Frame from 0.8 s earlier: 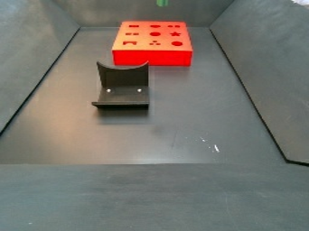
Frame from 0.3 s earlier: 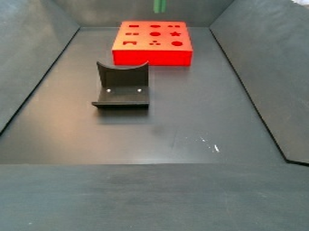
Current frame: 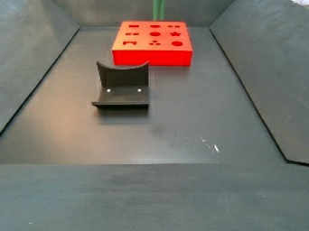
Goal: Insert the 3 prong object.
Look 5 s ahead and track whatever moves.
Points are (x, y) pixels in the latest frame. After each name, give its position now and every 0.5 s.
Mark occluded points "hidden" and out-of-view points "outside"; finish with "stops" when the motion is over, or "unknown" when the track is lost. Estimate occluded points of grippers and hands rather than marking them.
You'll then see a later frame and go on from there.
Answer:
green three-prong peg: (159, 10) (157, 14) (155, 15) (154, 18) (153, 20) (155, 20) (153, 21) (152, 21) (153, 21) stops

